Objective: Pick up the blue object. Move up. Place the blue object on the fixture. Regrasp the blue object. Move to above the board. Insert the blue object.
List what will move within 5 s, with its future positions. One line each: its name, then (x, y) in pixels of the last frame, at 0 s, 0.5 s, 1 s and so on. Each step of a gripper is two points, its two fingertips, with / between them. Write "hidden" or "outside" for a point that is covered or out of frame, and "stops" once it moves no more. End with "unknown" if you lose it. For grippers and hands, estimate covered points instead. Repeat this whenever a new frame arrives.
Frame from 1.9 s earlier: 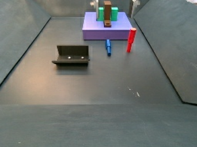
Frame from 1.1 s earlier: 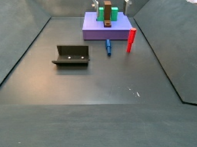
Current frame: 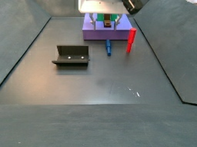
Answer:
blue peg: (108, 47) (108, 47) (108, 47) (108, 47) (108, 47) (108, 47) (107, 47) (106, 47) (107, 45) (108, 37) (107, 35)
gripper: (94, 29)/(113, 30) (95, 35)/(113, 36) (95, 39)/(113, 40) (96, 43)/(113, 43) (96, 43)/(114, 43) (97, 44)/(115, 44) (102, 44)/(110, 44) (101, 44)/(109, 44) (101, 43)/(109, 43) (102, 36)/(110, 36) (102, 32)/(110, 33)

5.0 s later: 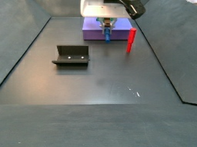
blue peg: (107, 35) (98, 30) (92, 31) (85, 32) (84, 38) (77, 41) (75, 45) (75, 47) stops
gripper: (102, 32)/(110, 33) (93, 26)/(102, 26) (87, 27)/(96, 26) (80, 26)/(90, 27) (78, 30)/(88, 30) (72, 33)/(82, 34) (70, 36)/(80, 37) (70, 40)/(79, 41) (62, 34)/(85, 35) (60, 23)/(84, 28) (56, 20)/(80, 29)

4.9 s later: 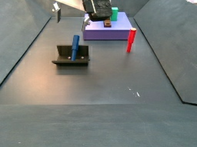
gripper: (57, 21)/(81, 29) (50, 18)/(75, 26) (46, 17)/(72, 22) (51, 19)/(74, 22) (51, 18)/(75, 20) (53, 22)/(77, 26) (57, 31)/(80, 34) (62, 34)/(85, 37) (65, 39)/(86, 42) (65, 39)/(86, 43) (66, 40)/(87, 44)

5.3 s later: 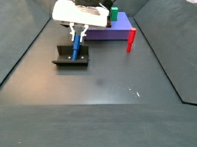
blue peg: (76, 47) (76, 46) (76, 46) (79, 47) (72, 11) hidden hidden hidden hidden hidden hidden
gripper: (72, 41)/(82, 43) (71, 40)/(81, 42) (72, 40)/(82, 41) (74, 41)/(84, 42) (67, 2)/(79, 4) outside outside outside outside outside outside

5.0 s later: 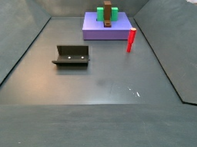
blue peg: hidden hidden hidden (101, 0) (103, 1) (105, 2) (106, 4) (106, 4) (106, 5) (106, 7) (105, 9)
gripper: outside outside outside outside outside outside outside outside outside (101, 2)/(108, 2) (100, 4)/(107, 3)

